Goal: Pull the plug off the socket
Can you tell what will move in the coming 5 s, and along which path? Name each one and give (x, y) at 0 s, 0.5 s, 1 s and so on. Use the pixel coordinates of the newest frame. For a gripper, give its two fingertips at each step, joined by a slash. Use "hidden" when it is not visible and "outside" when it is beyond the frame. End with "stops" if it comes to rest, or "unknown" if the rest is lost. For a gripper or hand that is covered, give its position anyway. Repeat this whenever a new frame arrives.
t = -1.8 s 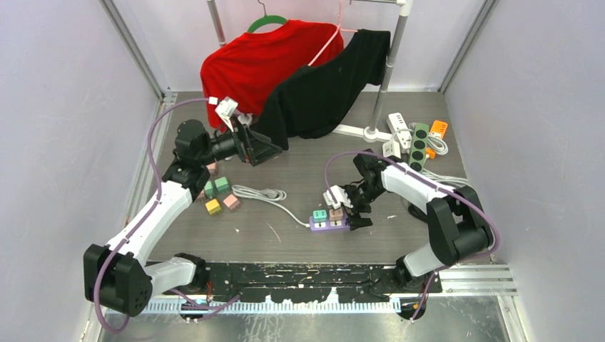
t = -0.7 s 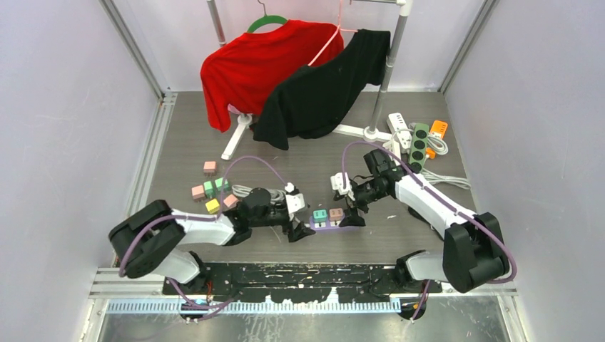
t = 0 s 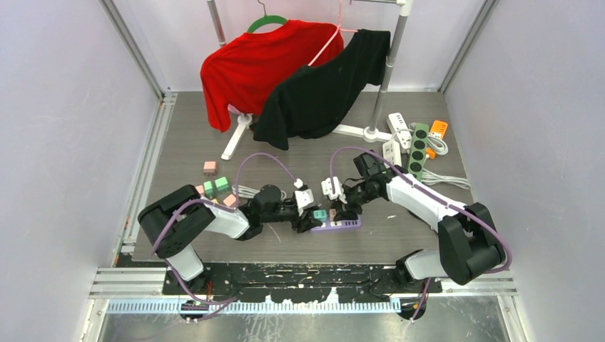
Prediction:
pink cube plug: (337, 214) (337, 214) (337, 214) (337, 211) (338, 211) (336, 214) (342, 206) (345, 197) (346, 191) (337, 183) (334, 181)
robot's left gripper: (319, 209)/(323, 222) (322, 214)/(323, 220) (323, 213)/(324, 219) (318, 209)/(320, 215) (322, 208)/(324, 214) (321, 212)/(323, 218) (320, 212)/(322, 218) (307, 199)/(318, 220) (297, 193)/(312, 209) (304, 186)/(327, 196) (317, 182)/(339, 197)
robot's right gripper: (334, 220)/(331, 208) (333, 218)/(332, 210) (335, 218)/(333, 210) (334, 215)/(332, 207) (336, 212)/(334, 204) (336, 213)/(334, 206) (340, 207)/(339, 199) (342, 202)/(341, 195) (345, 188)/(344, 183) (337, 173)/(340, 174) (328, 177)/(331, 180)

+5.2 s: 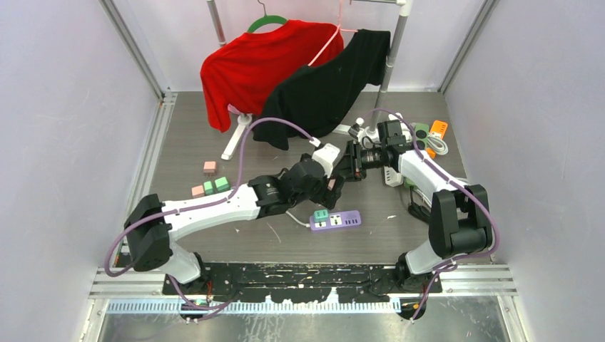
pink cube plug: (334, 181) (334, 181) hidden hidden (266, 180) hidden (215, 175) (220, 172) hidden (224, 170) (224, 170)
robot's left gripper: (318, 180)/(340, 193) (323, 181)/(336, 189) (323, 183)/(333, 189) (297, 194)/(308, 199) (251, 185)/(261, 185) (220, 186)/(227, 179) (212, 177)/(218, 169) (210, 182)/(220, 169) (211, 173)/(220, 161) (259, 180)/(269, 180) (281, 197)/(295, 212)
robot's right gripper: (328, 177)/(331, 180) (328, 177)/(331, 179) (327, 177)/(333, 182) (327, 178)/(333, 182) (328, 179)/(334, 182) (328, 180)/(334, 183) (328, 180)/(334, 183) (328, 181)/(334, 183) (331, 185)/(337, 183) (336, 200)/(337, 186) (330, 218)/(332, 193)

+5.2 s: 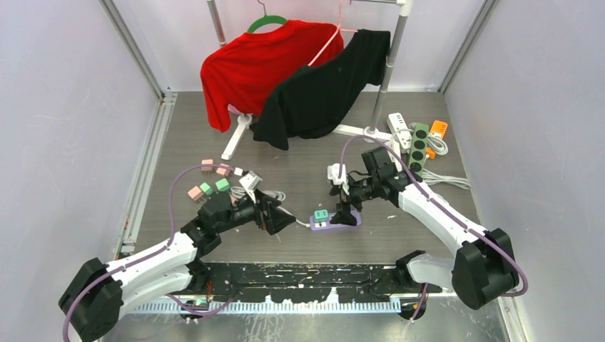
purple power strip: (336, 220) (336, 222) (338, 224) (343, 226) (344, 226) (345, 225) (348, 217) (344, 218) stops
teal cube plug: (320, 215) (320, 217) (323, 218) (328, 219) (329, 219) (331, 217) (334, 209) (334, 201) (334, 192) (331, 181) (332, 181)
robot's left gripper: (281, 202)/(295, 217) (285, 202)/(297, 223) (295, 215)/(303, 244) (315, 210)/(321, 238) (323, 214)/(328, 238) (327, 221)/(330, 234) (329, 213)/(332, 225) (324, 217)/(327, 229) (314, 202)/(324, 223) (299, 188)/(318, 200) (306, 185)/(330, 196)
robot's right gripper: (330, 221)/(329, 195) (325, 227)/(320, 203) (322, 221)/(320, 212) (329, 225)/(327, 216) (330, 224)/(327, 216) (331, 223)/(328, 214) (333, 213)/(331, 204) (335, 207)/(334, 199) (333, 194)/(335, 189) (329, 179)/(332, 181) (329, 178)/(332, 180)

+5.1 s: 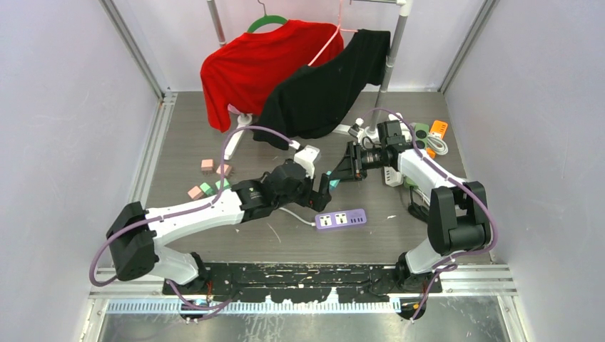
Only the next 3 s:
robot's left gripper: (306, 185)/(330, 196) (318, 179)/(336, 187) (323, 180)/(334, 186) (297, 188)/(309, 192) (235, 188)/(246, 185) (214, 195)/(224, 190) (206, 201)/(230, 186)

